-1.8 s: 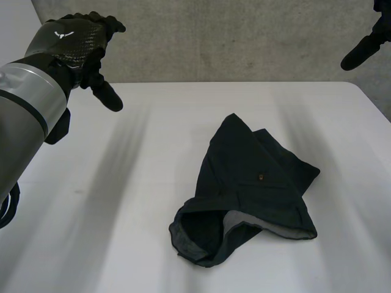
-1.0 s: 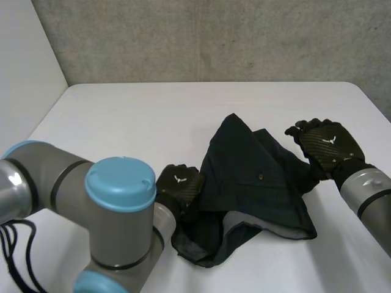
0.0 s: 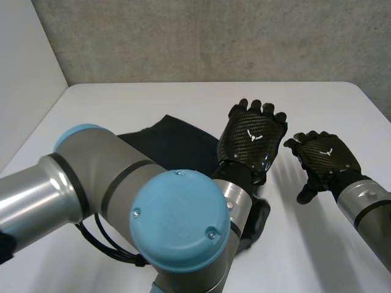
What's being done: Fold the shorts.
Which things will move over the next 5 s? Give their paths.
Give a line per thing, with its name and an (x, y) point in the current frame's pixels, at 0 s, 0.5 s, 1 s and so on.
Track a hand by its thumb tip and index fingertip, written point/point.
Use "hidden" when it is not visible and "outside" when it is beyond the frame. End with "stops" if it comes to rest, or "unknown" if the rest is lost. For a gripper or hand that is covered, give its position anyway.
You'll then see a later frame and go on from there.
dark shorts: (188, 189) (186, 198) (223, 185) (260, 172) (260, 175) (261, 169) (233, 87) (205, 98) (198, 148) (197, 157) (195, 166)
left robot hand: (261, 182)/(282, 116) (179, 134)/(196, 73) (160, 148)/(169, 88) (141, 162)/(142, 103) (158, 172)/(167, 132) (166, 155)/(173, 131) outside (139, 170)/(142, 150) (138, 179)/(142, 159) (136, 196)/(142, 174) (128, 213)/(137, 188)
right robot hand: (301, 200)/(286, 144) (289, 212)/(273, 156) (294, 171)/(276, 125) (298, 130)/(280, 93) (304, 153)/(291, 126) (294, 146)/(286, 127) outside (258, 164)/(250, 146) (262, 175)/(252, 156) (267, 193)/(257, 173) (273, 206)/(261, 184)

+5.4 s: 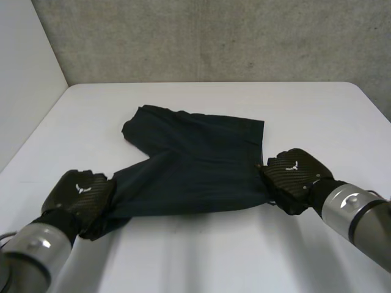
dark shorts: (189, 168) (166, 164) (195, 176) (202, 166) (202, 166) (204, 167) (201, 166) (199, 165) (199, 165) (218, 171) (233, 175)
left robot hand: (101, 229)/(114, 197) (54, 187)/(74, 145) (131, 134)/(136, 119) (151, 128)/(156, 116) (155, 132)/(160, 118) (155, 130)/(161, 112) (149, 123)/(158, 87) (144, 116)/(154, 61) (136, 185)/(136, 128) (134, 183)/(136, 125) (133, 181)/(135, 122)
right robot hand: (277, 199)/(262, 174) (310, 139)/(294, 117) (281, 166)/(272, 154) (270, 143)/(260, 122) (259, 152)/(254, 131) (267, 144)/(263, 128) (281, 133)/(277, 99) (294, 121)/(290, 70) (273, 203)/(265, 166) (286, 166)/(276, 140) (296, 136)/(285, 119)

